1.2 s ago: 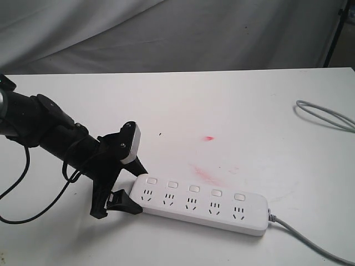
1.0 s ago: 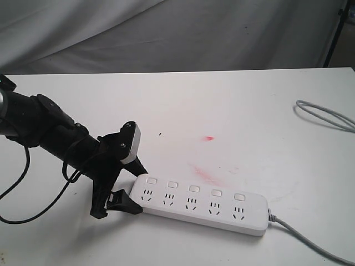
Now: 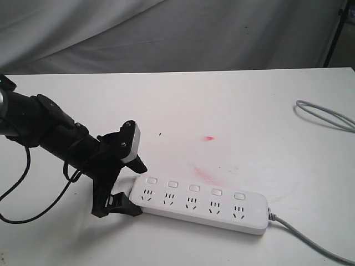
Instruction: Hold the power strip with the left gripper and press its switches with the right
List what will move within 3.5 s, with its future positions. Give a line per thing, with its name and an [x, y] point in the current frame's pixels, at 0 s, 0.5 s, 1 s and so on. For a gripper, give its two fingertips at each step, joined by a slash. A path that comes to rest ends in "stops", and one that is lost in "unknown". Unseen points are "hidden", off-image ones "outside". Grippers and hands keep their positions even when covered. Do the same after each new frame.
black robot gripper: [146, 171]/[141, 212] [100, 112]/[105, 146] [62, 65]/[77, 94] outside outside outside outside outside

